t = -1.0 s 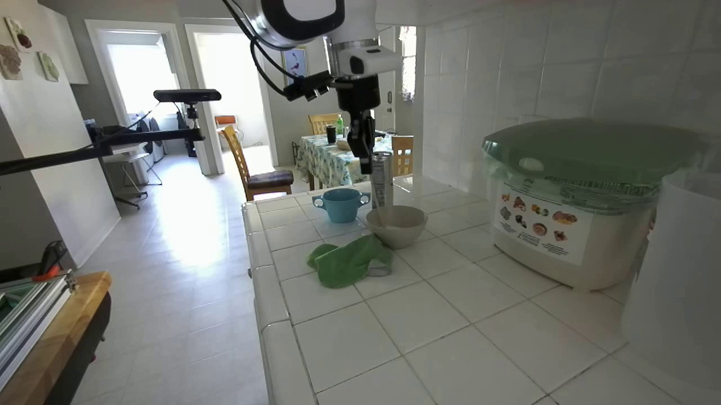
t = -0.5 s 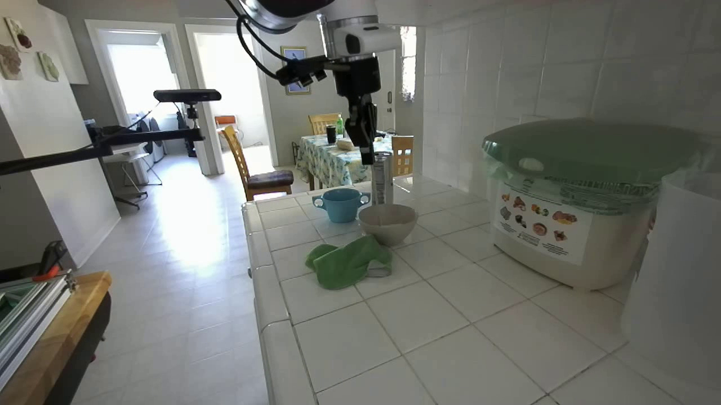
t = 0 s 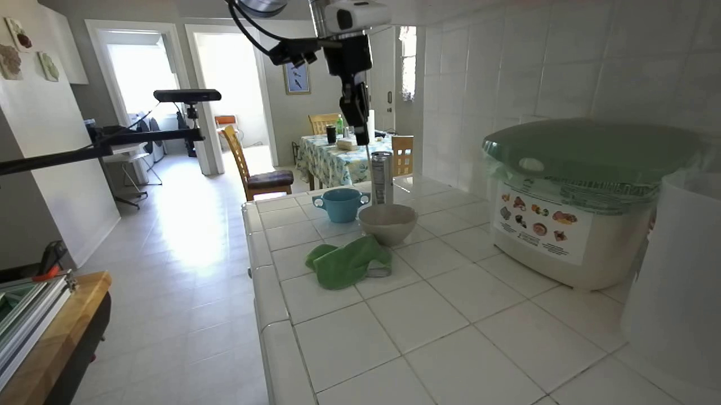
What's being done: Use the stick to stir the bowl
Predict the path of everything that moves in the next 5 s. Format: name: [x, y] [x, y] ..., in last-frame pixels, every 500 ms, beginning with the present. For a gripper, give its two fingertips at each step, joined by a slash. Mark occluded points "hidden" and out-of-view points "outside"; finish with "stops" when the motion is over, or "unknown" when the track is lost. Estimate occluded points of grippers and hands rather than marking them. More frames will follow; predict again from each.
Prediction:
thin wooden stick: [370, 168] [365, 147] [358, 142] [347, 152] [344, 159] [339, 173] [336, 183] [334, 189] stops
gripper: [365, 145]/[365, 144] [359, 122]/[359, 121] [351, 117]/[351, 116] [342, 127]/[341, 127] [338, 134]/[338, 134] [336, 149]/[336, 149] [334, 161]/[334, 161] [331, 168]/[331, 167] [331, 174]/[332, 164] [335, 173]/[336, 153] [328, 158]/[330, 140]

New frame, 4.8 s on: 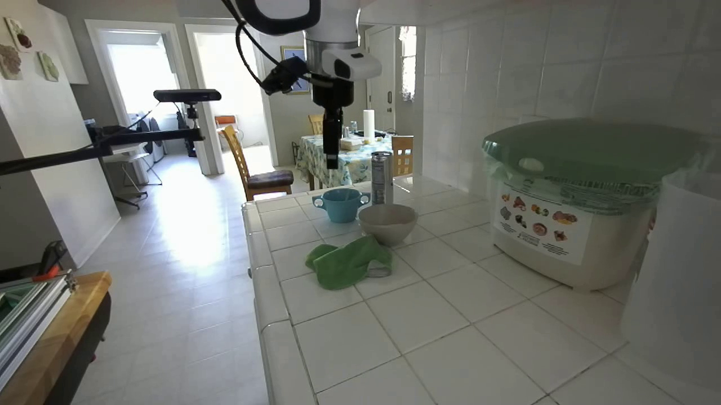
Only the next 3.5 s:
gripper: [334, 169]/[336, 149] [313, 136]/[315, 121] [284, 95]/[291, 87] [242, 49]/[255, 58] [254, 21]/[261, 47] [295, 37]/[294, 55] [302, 47]/[300, 55] [296, 47]/[297, 50]

